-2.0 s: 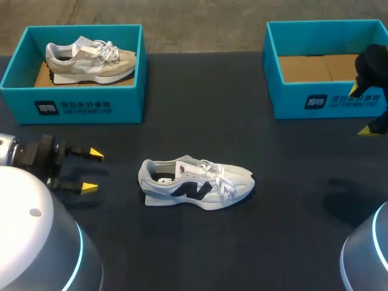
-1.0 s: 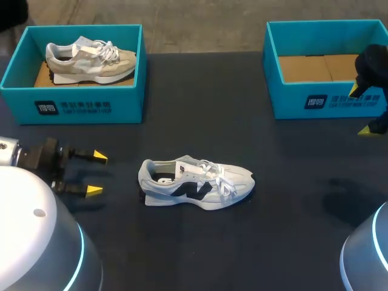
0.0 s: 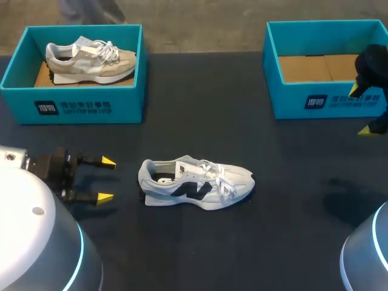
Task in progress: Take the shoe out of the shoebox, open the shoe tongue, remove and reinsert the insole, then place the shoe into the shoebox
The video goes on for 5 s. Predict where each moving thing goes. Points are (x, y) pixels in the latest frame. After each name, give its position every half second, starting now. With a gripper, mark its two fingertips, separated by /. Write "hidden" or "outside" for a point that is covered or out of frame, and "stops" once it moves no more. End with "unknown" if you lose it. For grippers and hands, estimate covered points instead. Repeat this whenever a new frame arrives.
robot's left gripper: (114, 168)/(112, 195) (141, 171)/(138, 198) (153, 173)/(151, 199) (161, 172)/(161, 200) (164, 175)/(164, 199) stops
robot's right gripper: (362, 133)/(354, 99) (362, 133)/(354, 99) (362, 133)/(354, 99) (362, 133)/(354, 99) (362, 133)/(354, 99) (362, 133)/(354, 99) (362, 133)/(354, 99) (362, 133)/(354, 99) (341, 122)/(342, 89) (295, 127)/(304, 97) (264, 121)/(273, 96)

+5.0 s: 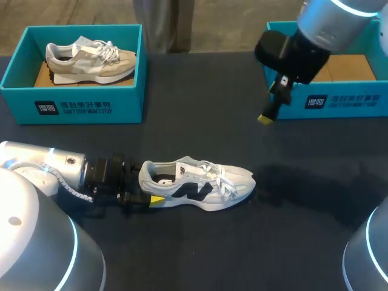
robot's right gripper: (264, 121)/(273, 96) (243, 113)/(261, 92) (210, 125)/(241, 111) (190, 144)/(224, 134) (175, 157)/(210, 152) (173, 157)/(209, 151) (175, 158)/(210, 156) (167, 166)/(201, 163) (171, 175)/(204, 168) (182, 177)/(210, 169) (199, 169)/(204, 167)

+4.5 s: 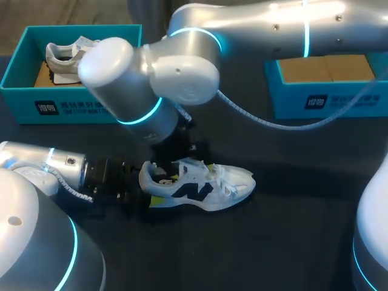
robot's right gripper: (182, 177)/(210, 169) (199, 169)/(204, 167) (213, 166)/(214, 166) (236, 164)/(236, 164) (247, 174)/(248, 174) (246, 178)/(259, 177) (231, 168)/(263, 163) (214, 149)/(247, 142) (190, 142)/(211, 131) (188, 142)/(188, 142) (186, 148)/(186, 148)

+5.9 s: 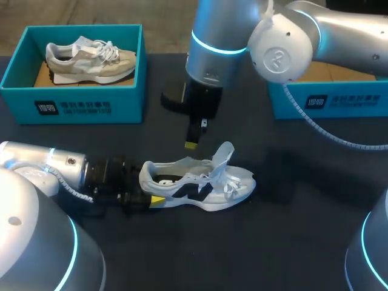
robot's right gripper: (190, 147)/(190, 147) (182, 153)/(182, 153) (174, 164)/(174, 164) (175, 179)/(175, 179) (183, 180)/(183, 180) (184, 183)/(185, 178) (185, 182)/(186, 174) (184, 185)/(185, 177) (184, 185)/(184, 185) (182, 185)/(182, 185) (188, 176)/(188, 176)

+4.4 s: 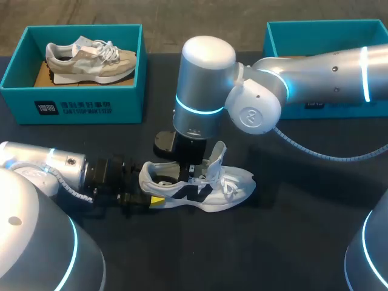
black insole: (196, 186) (195, 184) (196, 176) (188, 174) (182, 172) stops
robot's right gripper: (183, 187)/(183, 186) (186, 178)/(186, 177) (195, 167)/(195, 167) (188, 162)/(188, 162) (176, 161)/(176, 161) (172, 162)/(171, 155) (175, 158)/(173, 151) (175, 155)/(174, 151) (172, 153)/(172, 153) (179, 145)/(179, 145) (179, 147)/(178, 140)

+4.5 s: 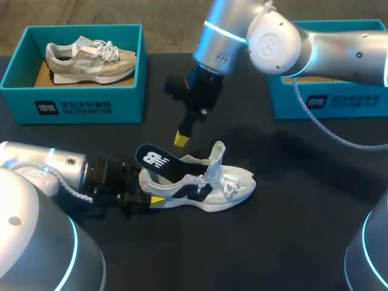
robot's right gripper: (179, 145)/(179, 145) (179, 147)/(178, 140) (174, 156)/(173, 149) (171, 154)/(171, 153) (177, 140)/(177, 140) (177, 139)/(176, 138) (178, 149)/(177, 145) (175, 154)/(174, 151) (170, 162)/(170, 159) (165, 167)/(164, 164) (164, 169)/(164, 168)

